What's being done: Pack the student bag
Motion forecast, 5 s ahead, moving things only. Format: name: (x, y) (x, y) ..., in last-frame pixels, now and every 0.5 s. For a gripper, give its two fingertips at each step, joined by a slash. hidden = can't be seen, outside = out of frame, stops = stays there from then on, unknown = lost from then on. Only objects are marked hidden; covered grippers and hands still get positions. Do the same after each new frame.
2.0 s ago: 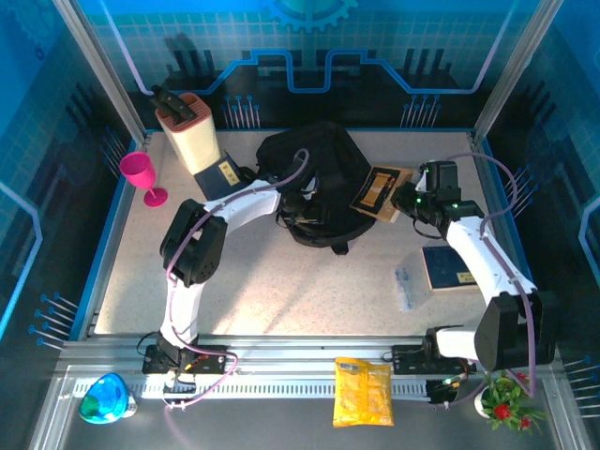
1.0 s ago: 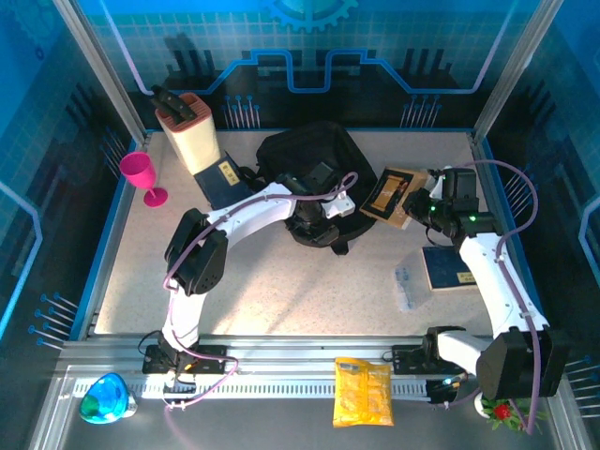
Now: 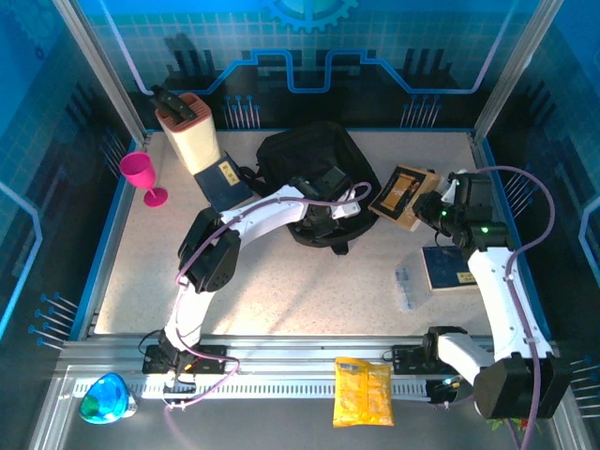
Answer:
black backpack: (319, 185) (323, 185) (328, 187) (334, 190) stops
tan and black book: (405, 197) (414, 199) (391, 194) (361, 187) (344, 189) (344, 199) hidden hidden hidden hidden hidden
blue book with yellow label: (223, 183) (223, 183) (223, 183) (223, 183) (223, 183) (223, 183) (223, 184) (223, 185) (224, 188) (225, 198) (228, 210)
robot's left gripper: (325, 222)/(326, 224) (323, 184)/(323, 185) (331, 175)/(332, 175) (340, 176)/(340, 176) (340, 178)/(340, 178) (338, 184)/(339, 185) (295, 190)/(322, 197) (228, 205)/(252, 198) (225, 197)/(239, 191) (226, 206)/(240, 200) (230, 234)/(244, 227)
robot's right gripper: (418, 203)/(421, 205) (433, 207)/(436, 210) (389, 209)/(390, 212) (366, 195)/(367, 199) (350, 192)/(353, 198) (366, 191)/(381, 212) (388, 197)/(413, 214) (366, 198)/(392, 211) stops

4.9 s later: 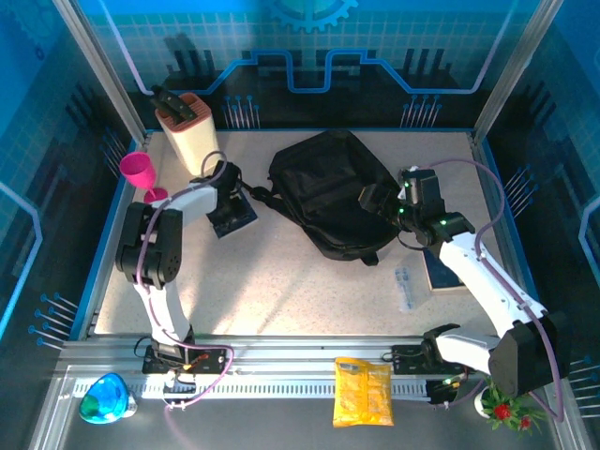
blue book with yellow label: (227, 206) (233, 226) (239, 245) (240, 249) (240, 250) (244, 247) (247, 247) (246, 246) (244, 239) (241, 226) (243, 210)
robot's left gripper: (228, 225)/(242, 219) (241, 268)/(260, 261) (203, 266)/(226, 247) (212, 270)/(227, 255) (219, 270)/(228, 259) (225, 261)/(233, 252) (235, 266)/(241, 256) (232, 265)/(239, 255) (237, 254)/(241, 247) (238, 238)/(240, 236) (233, 204)/(233, 202)
robot's right gripper: (366, 196)/(392, 209) (332, 211)/(359, 218) (269, 233)/(290, 230) (257, 241)/(266, 238) (259, 244)/(264, 242) (261, 243)/(266, 242) (267, 239)/(271, 239) (266, 240)/(270, 240) (267, 239)/(271, 238) (272, 235)/(286, 235) (289, 214)/(307, 228)

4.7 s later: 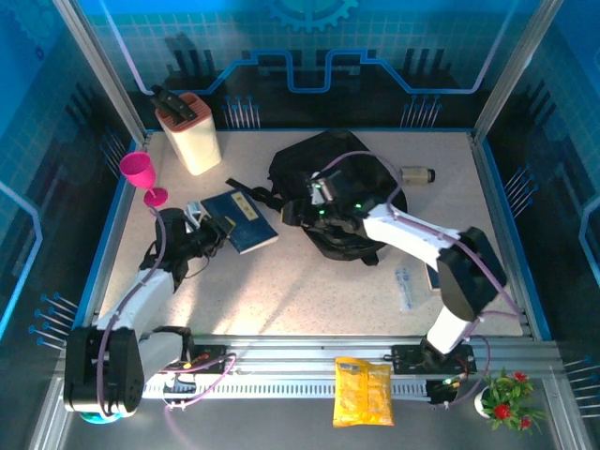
blue book with yellow label: (239, 221) (246, 203) (254, 185) (292, 179) (352, 179) (401, 181) (411, 185) (420, 190) (421, 194) (389, 197) (358, 201)
robot's left gripper: (233, 226)/(234, 224) (241, 193)/(242, 191) (251, 186)/(251, 184) (255, 192)/(258, 180) (304, 205)/(326, 202) (346, 228)/(364, 244) (352, 239)/(357, 249) (351, 233)/(352, 234) (336, 192)/(336, 192) (337, 175)/(337, 175) (339, 180)/(340, 180)
robot's right gripper: (285, 219)/(303, 223) (283, 200)/(297, 219) (275, 192)/(283, 207) (287, 192)/(288, 194) (371, 176)/(373, 178) (412, 190)/(414, 192) (417, 191)/(419, 193) (424, 193)/(425, 195) (437, 205)/(439, 207) (414, 222)/(416, 224) (371, 219)/(372, 222)

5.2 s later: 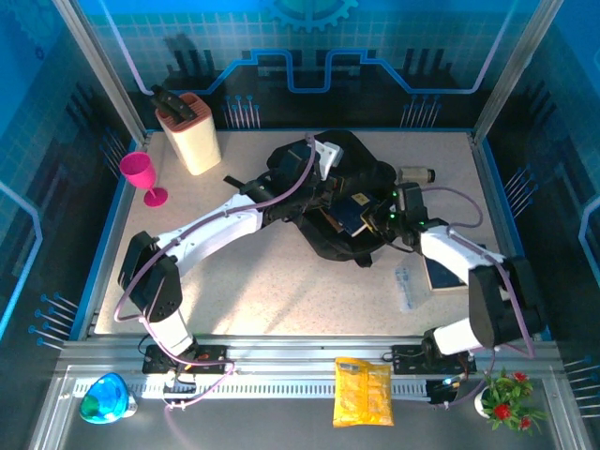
black backpack: (336, 193) (336, 194) (337, 194) (334, 195) (315, 194) (296, 193) stops
blue book with yellow label: (460, 267) (460, 267) (460, 267) (460, 267) (460, 267) (460, 267) (460, 263) (423, 238) (411, 232) (409, 232) (405, 230)
robot's left gripper: (339, 181)/(340, 181) (339, 181)/(340, 181) (334, 190)/(351, 198) (313, 214)/(332, 215) (272, 215)/(290, 212) (266, 205)/(290, 201) (274, 200)/(303, 197) (304, 199)/(333, 198) (356, 217)/(374, 216) (374, 230)/(384, 228) (377, 235)/(387, 232)
robot's right gripper: (364, 217)/(366, 220) (349, 204)/(357, 216) (394, 187)/(414, 204) (383, 196)/(404, 209) (342, 206)/(361, 213) (407, 216)/(433, 231) (443, 233)/(463, 253) (400, 207)/(417, 220) (407, 205)/(424, 219) (416, 228)/(429, 240) (410, 224)/(422, 237)

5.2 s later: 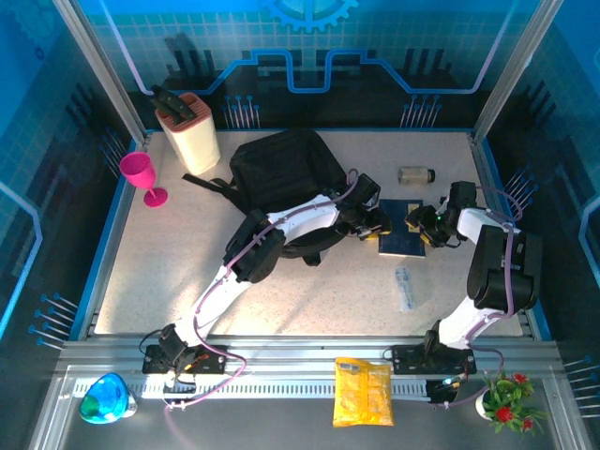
blue book with yellow label: (401, 228) (400, 226) (399, 222) (383, 202) (342, 184) (305, 169) (303, 172) (354, 170) (390, 183) (392, 189) (396, 191)
robot's left gripper: (377, 237)/(387, 233) (381, 235)/(392, 231) (386, 232)/(391, 230) (375, 213)/(377, 212) (310, 187)/(312, 186) (307, 183)/(308, 181) (307, 183)/(309, 178) (299, 197)/(316, 191) (324, 219)/(338, 221) (334, 229)/(343, 230) (339, 229)/(339, 229)
robot's right gripper: (408, 223)/(420, 236) (407, 221)/(418, 234) (406, 221)/(416, 233) (401, 212)/(410, 229) (364, 190)/(370, 209) (326, 186)/(331, 206) (322, 181)/(323, 187) (367, 180)/(368, 182) (402, 193)/(403, 195) (403, 199)/(404, 200) (407, 201)/(408, 203)

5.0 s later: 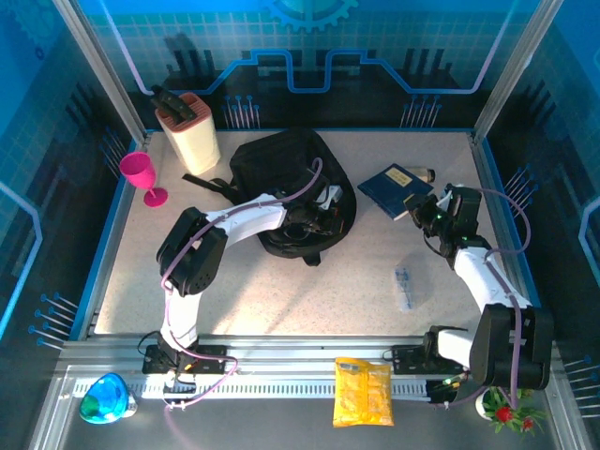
blue book with yellow label: (396, 191) (374, 206) (351, 211) (326, 202) (302, 192) hidden hidden hidden hidden hidden hidden
robot's left gripper: (339, 229)/(339, 229) (330, 192)/(330, 192) (333, 182)/(333, 182) (334, 183)/(334, 183) (334, 183)/(334, 183) (331, 178)/(331, 178) (328, 177)/(331, 176) (284, 196)/(302, 191) (239, 207)/(248, 200) (241, 198)/(247, 193) (246, 199)/(250, 195)
robot's right gripper: (407, 201)/(408, 203) (408, 211)/(409, 213) (362, 222)/(363, 223) (340, 216)/(341, 217) (319, 204)/(321, 206) (307, 199)/(310, 204) (333, 201)/(342, 214) (366, 196)/(384, 211) (358, 208)/(376, 222) (357, 210)/(374, 223) (349, 220)/(365, 233)

